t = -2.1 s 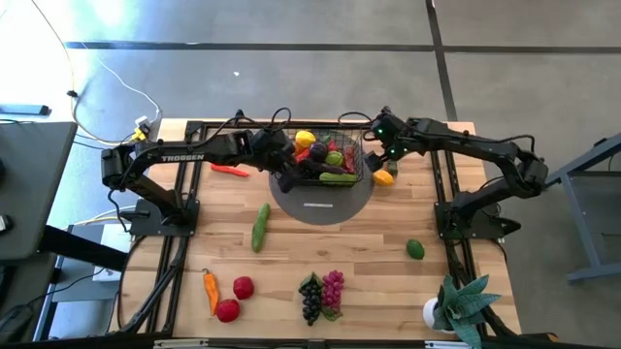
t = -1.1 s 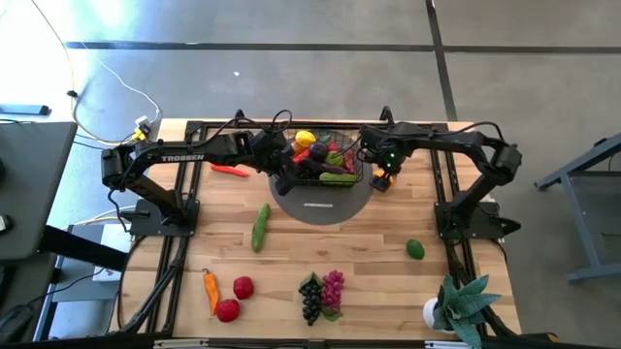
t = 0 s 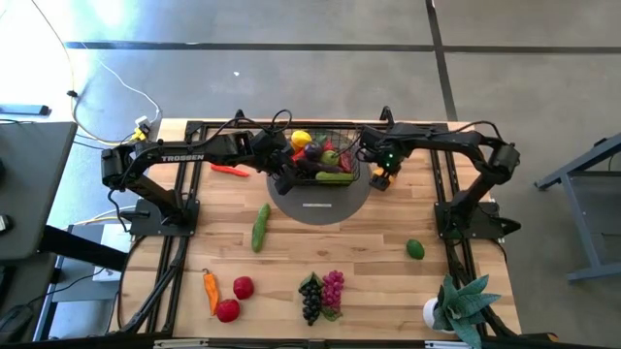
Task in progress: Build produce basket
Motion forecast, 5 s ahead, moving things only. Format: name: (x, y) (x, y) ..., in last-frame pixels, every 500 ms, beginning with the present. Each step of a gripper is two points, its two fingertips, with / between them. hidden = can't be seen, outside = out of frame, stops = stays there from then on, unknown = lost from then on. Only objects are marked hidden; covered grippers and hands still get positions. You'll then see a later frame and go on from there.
dark green cucumber: hidden (390, 161) (390, 161) (388, 158) (379, 146) (370, 133) (359, 130) (345, 158) stops
robot's left gripper: (290, 164)/(300, 181) (290, 163)/(299, 181) (290, 163)/(299, 181) (290, 163)/(299, 181) (290, 163)/(299, 182) (290, 160)/(298, 180) (279, 158)/(287, 178) (273, 164)/(281, 184) (258, 186)/(269, 204) (246, 201)/(263, 215) (249, 214)/(267, 224)
robot's right gripper: (381, 184)/(390, 169) (387, 166)/(402, 155) (385, 156)/(402, 151) (385, 164)/(398, 160) (392, 154)/(395, 153) (378, 128)/(383, 127) (355, 128)/(360, 126) (343, 142)/(352, 138) (339, 152)/(348, 146) (340, 159)/(349, 152) (340, 163)/(348, 155)

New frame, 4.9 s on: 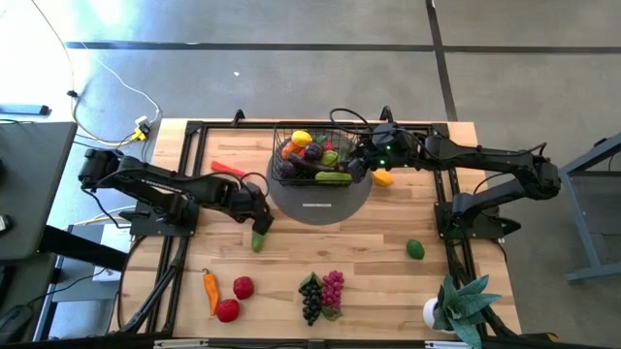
light green cucumber: (260, 228) (260, 228) (258, 228) (268, 211) (281, 189) (291, 165) (306, 164) (314, 171) stops
robot's left gripper: (250, 214)/(267, 224) (250, 216)/(269, 225) (253, 221)/(264, 228) (267, 223)/(272, 227) (281, 199)/(284, 205) (293, 163)/(297, 171) (294, 131)/(301, 143) stops
robot's right gripper: (340, 163)/(348, 155) (341, 164)/(349, 156) (344, 166)/(352, 158) (345, 168)/(353, 161) (356, 188)/(366, 182) (360, 205)/(371, 201) (372, 222)/(385, 218) (392, 232)/(406, 228) (409, 242)/(424, 238) (418, 243)/(434, 238) (422, 243)/(437, 237)

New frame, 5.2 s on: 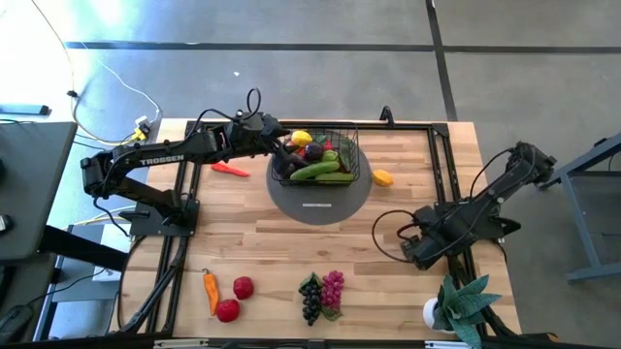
green avocado: hidden hidden hidden hidden hidden (361, 205) (354, 160) (344, 147) (338, 150) (333, 153) (335, 154)
robot's left gripper: (291, 133)/(299, 145) (291, 133)/(299, 145) (291, 133)/(299, 146) (289, 135)/(297, 147) (285, 139)/(293, 151) (275, 143)/(282, 155) (265, 139)/(273, 151) (253, 146)/(262, 155) (239, 153)/(249, 161) (236, 154)/(247, 161) (223, 159)/(232, 171)
robot's right gripper: (418, 245)/(432, 238) (411, 255)/(423, 248) (408, 254)/(420, 248) (404, 253)/(412, 249) (383, 246)/(391, 243) (357, 210)/(365, 206) (347, 164)/(355, 157) (337, 150)/(345, 142) (333, 161)/(340, 153) (331, 152)/(340, 142) (333, 135)/(341, 123)

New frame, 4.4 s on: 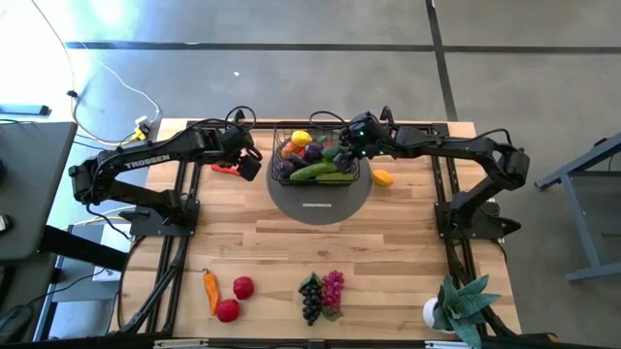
red chili pepper: (229, 170) (229, 170) (229, 170) (229, 170) (229, 170) (229, 170) (229, 170) (227, 167) hidden (267, 127) (287, 134)
robot's left gripper: (236, 154)/(247, 161) (221, 157)/(232, 168) (225, 162)/(227, 176) (227, 165)/(228, 178) (230, 164)/(229, 178) (233, 167)/(231, 178) (233, 171)/(231, 177) (233, 167)/(233, 168) (245, 135)/(246, 136) (273, 126)/(274, 127) (299, 133)/(300, 135)
robot's right gripper: (331, 155)/(340, 145) (332, 138)/(340, 125) (335, 135)/(343, 123) (334, 135)/(343, 123) (334, 135)/(343, 123) (335, 135)/(344, 124) (334, 135)/(344, 124) (333, 139)/(341, 127) (329, 147)/(337, 135) (329, 150)/(339, 140) (334, 165)/(344, 156)

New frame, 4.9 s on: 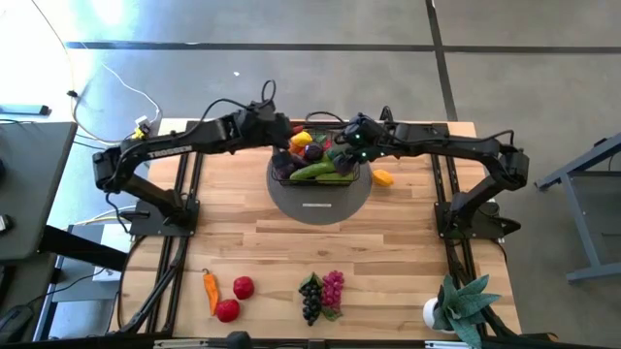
red chili pepper: (286, 133) (290, 137) (295, 142) stops
orange-yellow lemon: (382, 177) (382, 177) (382, 177) (382, 177) (382, 177) (382, 177) (382, 177) (382, 177) (381, 168) (380, 156) (366, 132)
robot's left gripper: (295, 131)/(296, 133) (304, 137)/(306, 143) (301, 128)/(305, 141) (297, 121)/(301, 135) (297, 121)/(301, 135) (297, 121)/(301, 135) (297, 121)/(301, 135) (297, 121)/(301, 135) (297, 121)/(301, 135) (296, 122)/(300, 136) (288, 135)/(291, 149)
robot's right gripper: (334, 162)/(345, 153) (332, 171)/(342, 162) (334, 168)/(346, 160) (339, 172)/(352, 161) (370, 172)/(384, 157) (379, 180)/(390, 163) (381, 184)/(391, 168) (381, 188)/(391, 173) (384, 185)/(389, 179) (379, 173)/(387, 168) (362, 141)/(369, 135)

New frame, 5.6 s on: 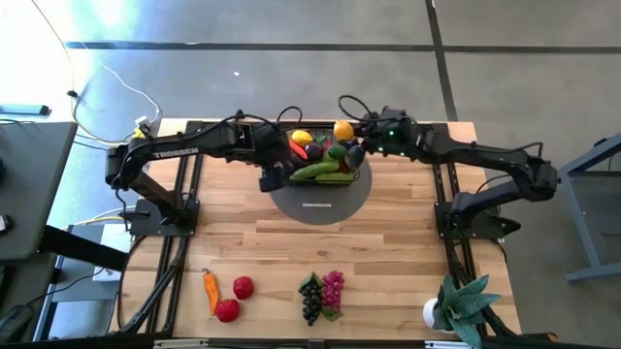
green avocado: (339, 150) (337, 146) (335, 141) stops
orange-yellow lemon: (343, 131) (339, 139) (334, 148) (329, 156) stops
robot's left gripper: (279, 154)/(281, 168) (267, 155)/(270, 168) (256, 169)/(260, 183) (248, 189)/(252, 203) (243, 210)/(249, 223) (227, 231)/(238, 240) (206, 260)/(219, 263) (200, 273)/(213, 277) (201, 285)/(214, 288) (206, 286)/(220, 288) (210, 281)/(214, 282)
robot's right gripper: (339, 141)/(346, 133) (331, 150)/(341, 141) (328, 150)/(339, 141) (323, 166)/(332, 155) (321, 176)/(329, 163) (320, 185)/(325, 171) stops

